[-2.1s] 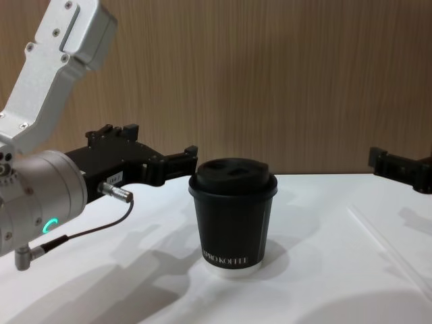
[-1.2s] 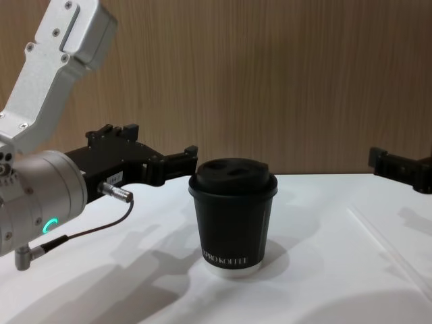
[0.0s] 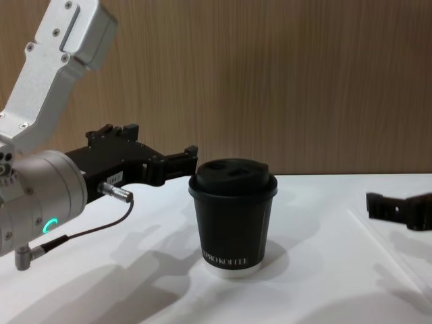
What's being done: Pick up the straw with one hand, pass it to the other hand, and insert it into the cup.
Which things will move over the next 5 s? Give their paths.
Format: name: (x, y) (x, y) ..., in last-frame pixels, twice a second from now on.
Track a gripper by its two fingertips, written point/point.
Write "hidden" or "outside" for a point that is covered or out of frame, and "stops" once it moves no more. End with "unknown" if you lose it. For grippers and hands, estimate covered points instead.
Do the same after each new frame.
white straw: (392, 252) (392, 252) (392, 252) (392, 252) (392, 252) (392, 252) (388, 249) (387, 251) (386, 210) (387, 132) (376, 57)
right gripper: (371, 202)/(431, 194) (379, 241)/(431, 232) (380, 248)/(431, 239) (380, 256)/(431, 246) (381, 260)/(431, 250) (393, 263)/(429, 258) (406, 265)/(414, 263) (404, 267)/(411, 265) (404, 224)/(411, 223) (406, 150)/(413, 148) (398, 78)/(405, 76)

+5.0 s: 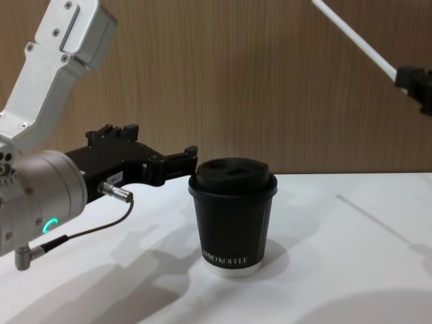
white straw: (376, 57) (346, 30) (313, 22) (297, 22) (292, 22) stops
left gripper: (193, 155)/(133, 132) (193, 155)/(133, 132) (194, 152)/(134, 130) (201, 132)/(141, 113) (218, 85)/(159, 74) (235, 25)/(178, 22) (239, 0)/(189, 0) (237, 0)/(197, 0) (234, 0)/(200, 0) (238, 0)/(207, 0) (245, 6)/(217, 0)
right gripper: (398, 78)/(405, 76) (366, 47)/(373, 44) (330, 39)/(337, 36) (314, 38)/(321, 36) (309, 38)/(316, 36) stops

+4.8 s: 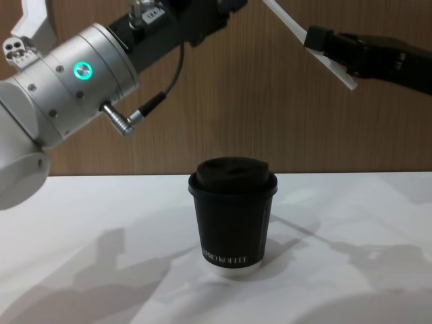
white straw: (291, 22) (291, 22) (291, 22) (291, 22) (291, 22) (287, 25) (281, 31) (263, 31) (241, 30) (214, 30) (198, 44)
left gripper: (243, 0)/(214, 0) (249, 16)/(221, 0) (256, 12)/(228, 0) (260, 14)/(233, 0) (265, 9)/(241, 0) (263, 4)/(246, 0) (256, 1)/(248, 0) (243, 0)/(237, 0) (229, 0)/(222, 0) (208, 0)/(202, 0) (196, 0)/(191, 0)
right gripper: (306, 38)/(313, 36) (306, 38)/(313, 36) (306, 38)/(313, 36) (306, 38)/(313, 36) (306, 38)/(313, 36) (306, 38)/(313, 36) (305, 38)/(314, 36) (298, 37)/(317, 35) (291, 37)/(321, 35) (285, 36)/(325, 34) (285, 36)/(325, 34)

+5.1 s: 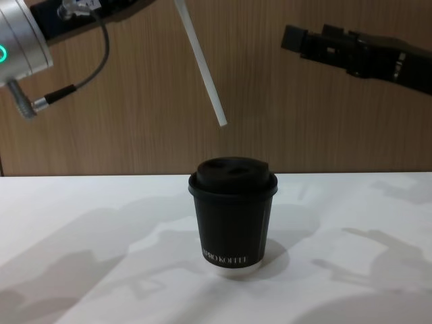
white straw: (196, 47) (200, 65) (196, 73) (196, 78) (198, 81) (200, 84) (204, 95) (212, 116) (220, 138) stops
left gripper: (195, 0)/(190, 0) (203, 0)/(198, 0) (201, 5)/(196, 3) (202, 13)/(197, 11) (205, 21)/(200, 19) (210, 37)/(205, 35) (216, 52)/(210, 51) (221, 64)/(214, 64) (226, 76)/(219, 76) (216, 79)/(203, 81) (205, 83)/(188, 86)
right gripper: (285, 36)/(325, 34) (285, 36)/(325, 34) (285, 36)/(325, 34) (285, 36)/(325, 34) (285, 36)/(325, 34) (285, 36)/(325, 34) (285, 39)/(325, 37) (284, 46)/(325, 44) (283, 52)/(325, 51) (282, 66)/(326, 65) (281, 80)/(327, 78)

